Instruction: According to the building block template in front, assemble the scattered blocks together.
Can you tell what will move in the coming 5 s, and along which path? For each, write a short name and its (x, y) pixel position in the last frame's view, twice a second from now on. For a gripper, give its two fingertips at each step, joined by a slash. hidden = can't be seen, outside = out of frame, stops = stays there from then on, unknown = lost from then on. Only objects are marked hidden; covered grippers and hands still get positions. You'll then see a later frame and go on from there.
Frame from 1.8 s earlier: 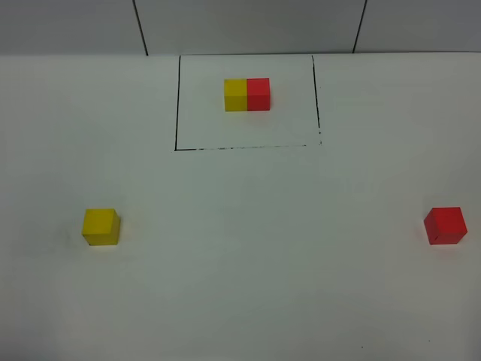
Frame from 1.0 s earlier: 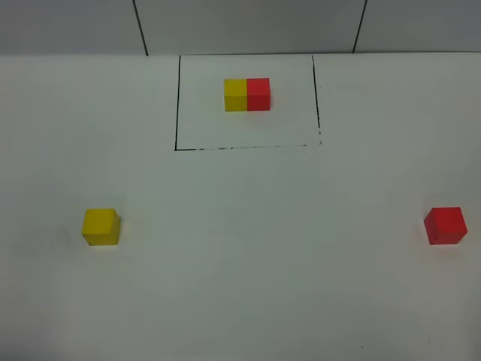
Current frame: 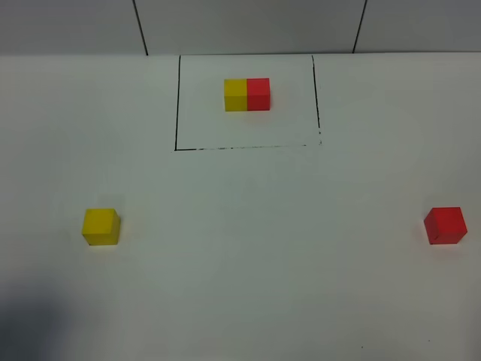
yellow cube: (101, 226) (101, 226) (101, 226) (101, 226) (101, 226) (116, 202) (130, 177) (172, 174) (232, 185) (237, 187) (240, 189)
left gripper: outside outside (28, 237)/(102, 232) (46, 236)/(115, 231) (65, 236)/(128, 231) (92, 204)/(137, 210) (120, 172)/(145, 189) (169, 166)/(180, 189) (232, 178)/(232, 204) (236, 180)/(236, 207) (232, 177)/(233, 203)

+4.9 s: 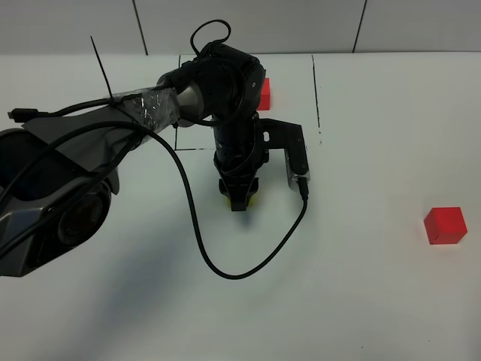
left gripper: (239, 182)/(239, 209) (194, 152)/(201, 172) (150, 121)/(162, 135) (85, 95)/(103, 104) outside outside outside outside outside outside outside

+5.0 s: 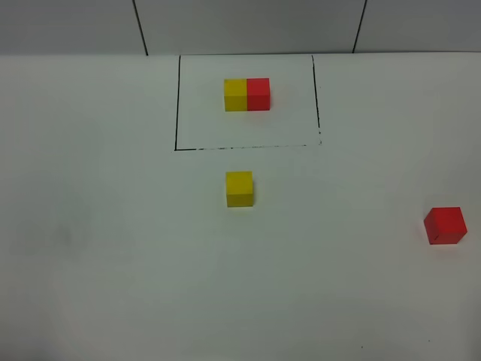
red cube: (446, 226) (446, 226) (446, 226) (445, 226) (424, 214) (359, 190) (299, 181) (283, 182) (276, 184) (272, 186) (268, 189)
right gripper: outside (445, 214)/(479, 212) (425, 226)/(477, 223) (417, 238)/(468, 230) (417, 236)/(438, 217) (370, 221)/(373, 191) (318, 203)/(313, 178) (298, 202)/(295, 176) (290, 204)/(287, 179) (285, 208)/(283, 181) (280, 212)/(278, 184)

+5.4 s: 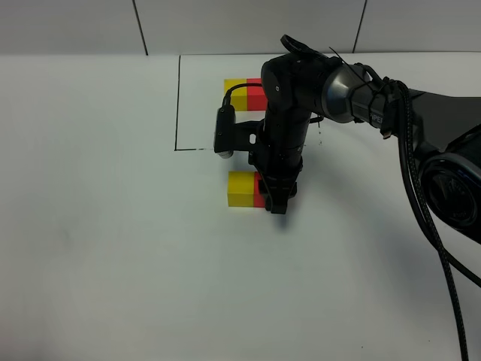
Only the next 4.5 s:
right gripper: (279, 212)/(277, 184) (272, 218)/(274, 177) (295, 157)/(298, 129) (414, 150)/(417, 129) (479, 163)/(479, 146) outside outside outside outside outside

